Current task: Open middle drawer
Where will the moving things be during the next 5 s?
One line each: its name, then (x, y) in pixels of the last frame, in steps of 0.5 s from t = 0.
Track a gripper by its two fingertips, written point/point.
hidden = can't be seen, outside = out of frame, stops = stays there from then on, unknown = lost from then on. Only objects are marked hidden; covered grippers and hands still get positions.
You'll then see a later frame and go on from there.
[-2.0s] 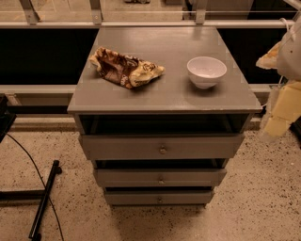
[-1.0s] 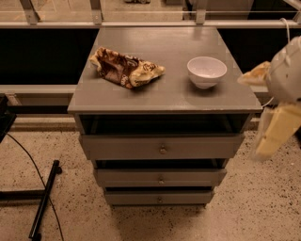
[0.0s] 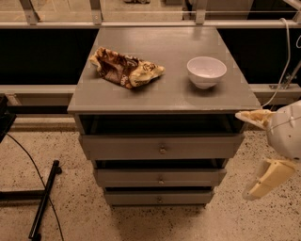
robot gripper: (236, 115)/(245, 198) (231, 123)/(236, 201) (226, 131)/(228, 205) (222, 142)/(227, 208) (218, 152)/(227, 212) (215, 160)/(227, 215) (214, 161)/(225, 217) (211, 167)/(222, 222) (205, 171)/(217, 222) (200, 169)/(212, 219) (192, 166)/(205, 211)

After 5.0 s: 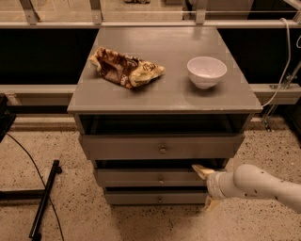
robot gripper: (192, 166)/(205, 211) (187, 163)/(198, 208) (186, 164)/(195, 207) (186, 167)/(194, 207) (186, 162)/(193, 205) (188, 156)/(192, 195) (189, 158)/(193, 199) (186, 162)/(190, 191) (186, 164)/(188, 184) (185, 165)/(187, 182) (186, 162)/(189, 190)

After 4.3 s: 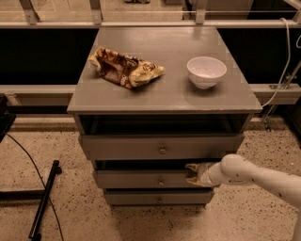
grey drawer with round knob: (160, 176) (160, 176) (160, 176) (160, 176) (160, 178) (160, 180) (160, 182) (160, 185) stops
robot gripper: (185, 166)/(186, 179) (186, 163)/(188, 187) (186, 161)/(190, 196) (186, 161)/(191, 201) (187, 167)/(191, 201) (188, 173)/(191, 201) (188, 177)/(191, 201) (187, 184)/(194, 214) (186, 183)/(201, 224) (186, 185)/(199, 225) (186, 187)/(198, 225)

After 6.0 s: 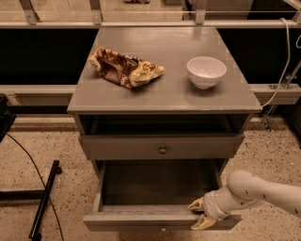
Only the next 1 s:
robot gripper: (188, 208)/(191, 228) (190, 202)/(200, 234) (193, 184)/(212, 239)

